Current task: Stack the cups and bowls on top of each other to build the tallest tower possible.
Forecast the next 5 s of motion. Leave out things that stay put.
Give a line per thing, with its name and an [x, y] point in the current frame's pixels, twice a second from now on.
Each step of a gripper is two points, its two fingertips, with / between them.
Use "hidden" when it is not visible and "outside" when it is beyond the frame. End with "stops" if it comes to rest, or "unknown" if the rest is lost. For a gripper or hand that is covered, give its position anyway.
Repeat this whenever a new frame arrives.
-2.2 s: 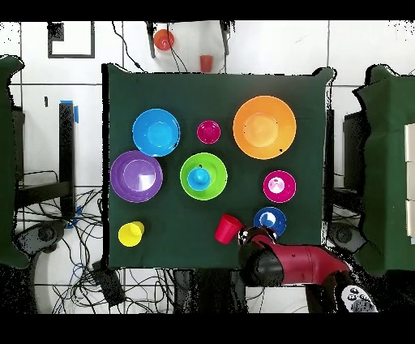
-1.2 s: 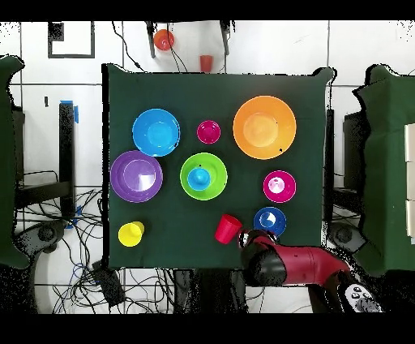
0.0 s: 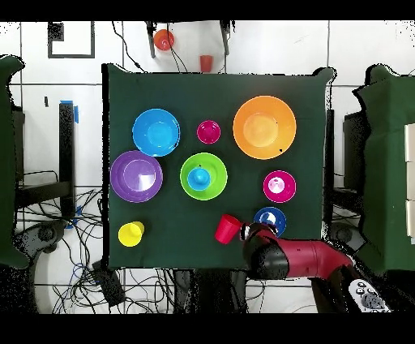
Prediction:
gripper: [249, 222]/[261, 223] [255, 216]/[267, 217] [254, 214]/[266, 215] [246, 216]/[257, 216] [245, 215]/[256, 216] [245, 215]/[256, 216] [244, 218]/[255, 218] [244, 224]/[255, 224] [244, 226]/[255, 227] [245, 227]/[256, 227] [252, 229]/[263, 229]

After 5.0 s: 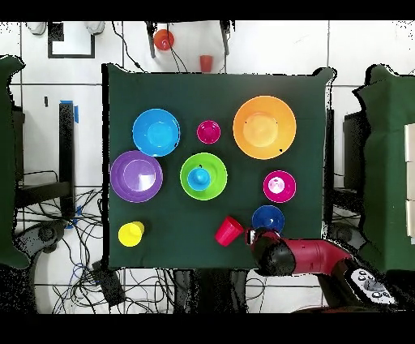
dark blue bowl: [268, 220] [278, 228] [279, 227] [280, 220] [279, 212] [271, 203] [256, 197] [242, 199] [226, 206] [211, 212] [206, 215]
gripper: [253, 229]/[263, 230] [260, 226]/[262, 226] [260, 226]/[262, 226] [265, 221]/[265, 221] [263, 213]/[263, 213] [251, 203]/[251, 203] [234, 200]/[234, 200] [220, 206]/[220, 206] [204, 211]/[204, 211] [195, 212]/[195, 212] [199, 215]/[199, 215]

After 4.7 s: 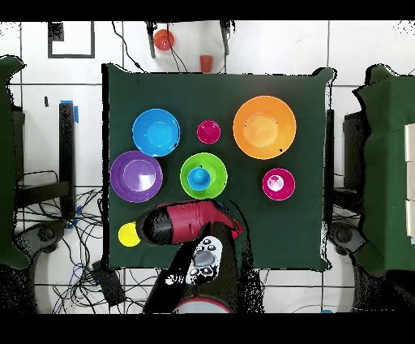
gripper: [195, 212]/[195, 212] [199, 216]/[199, 216] [198, 217]/[198, 217] [193, 214]/[193, 214] [189, 206]/[189, 206] [189, 203]/[189, 203] [188, 200]/[188, 200] [190, 203]/[190, 203] [192, 206]/[192, 206] stops

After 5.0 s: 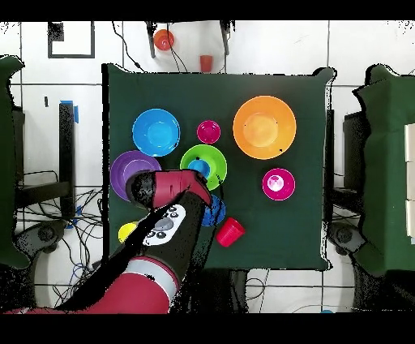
dark blue bowl: [210, 210] [212, 203] [215, 190] [216, 179] [214, 169] [211, 162] [209, 160] [209, 159] [207, 161] [202, 163] [196, 164]
gripper: [194, 204]/[194, 204] [196, 196]/[196, 196] [200, 182]/[200, 182] [202, 169]/[202, 169] [198, 163]/[198, 163] [196, 150]/[196, 150] [194, 148]/[194, 148] [194, 148]/[194, 148] [193, 153]/[193, 153] [187, 159]/[187, 159] [179, 159]/[179, 159]

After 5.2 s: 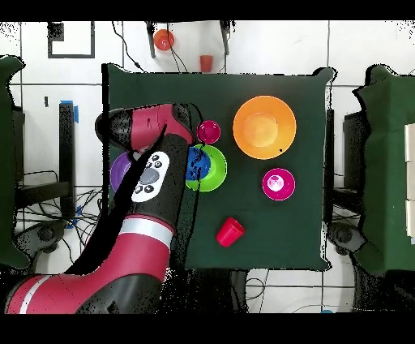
dark blue bowl: [195, 164] [196, 169] [199, 182] [202, 191] [205, 198] [206, 201] [209, 194] [215, 181] [215, 173] [214, 168] [212, 167]
gripper: [179, 160]/[179, 160] [179, 164]/[179, 164] [182, 176]/[182, 176] [189, 182]/[189, 182] [190, 190]/[190, 190] [190, 194]/[190, 194] [193, 186]/[193, 186] [200, 171]/[200, 171] [202, 156]/[202, 156] [200, 154]/[200, 154] [196, 154]/[196, 154]

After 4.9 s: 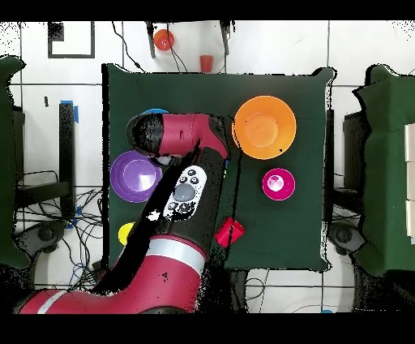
dark blue bowl: [212, 167] [211, 167] [211, 167] [209, 167] [209, 167] [209, 167] [206, 166] [201, 165] stops
gripper: [197, 154]/[197, 154] [195, 154]/[195, 154] [195, 155]/[195, 155] [194, 156]/[194, 156] [194, 156]/[194, 156] [194, 156]/[194, 156] [191, 156]/[191, 156] [187, 157]/[187, 157] stops

